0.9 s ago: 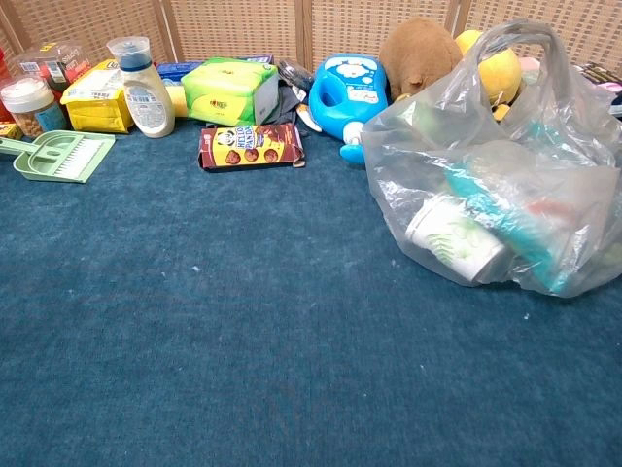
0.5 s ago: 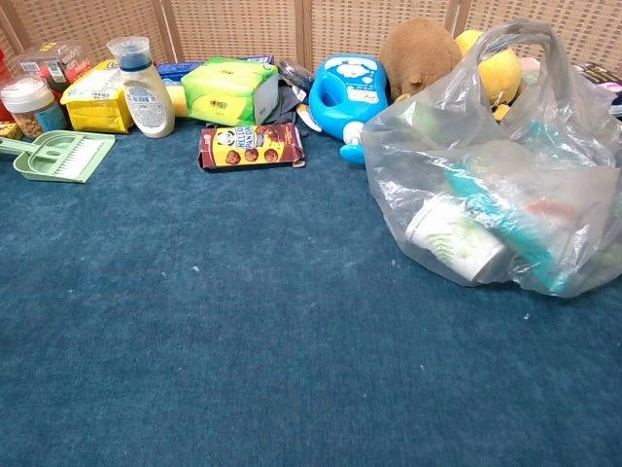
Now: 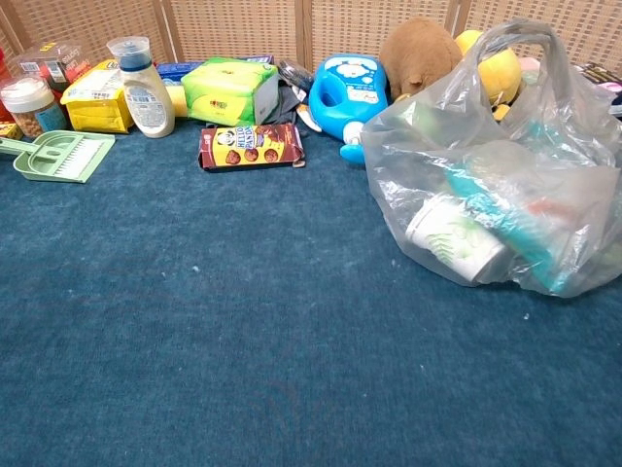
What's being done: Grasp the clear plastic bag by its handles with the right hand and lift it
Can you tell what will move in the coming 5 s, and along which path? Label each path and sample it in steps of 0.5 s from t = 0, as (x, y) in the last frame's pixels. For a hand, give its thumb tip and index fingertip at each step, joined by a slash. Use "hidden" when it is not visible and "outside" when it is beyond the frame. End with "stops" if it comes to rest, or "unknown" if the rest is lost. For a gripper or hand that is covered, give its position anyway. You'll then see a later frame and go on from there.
clear plastic bag with items: (502, 176) (502, 176) (502, 176) (502, 176) (502, 176) (498, 173) (498, 172) (498, 172) (491, 161) (486, 147) (490, 140)
right robot hand: outside (620, 29)/(559, 71) (563, 24)/(514, 63) (531, 21)/(493, 59) (520, 35)/(492, 69) (484, 14)/(462, 55) (462, 23)/(456, 54) (449, 23)/(454, 51) (432, 4)/(420, 20) outside outside

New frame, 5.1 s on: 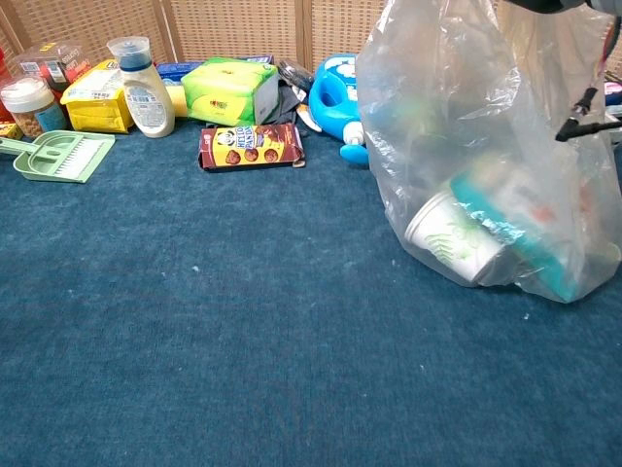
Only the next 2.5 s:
clear plastic bag with items: (492, 139) (499, 134) (508, 126) (510, 122) (517, 119) (512, 83)

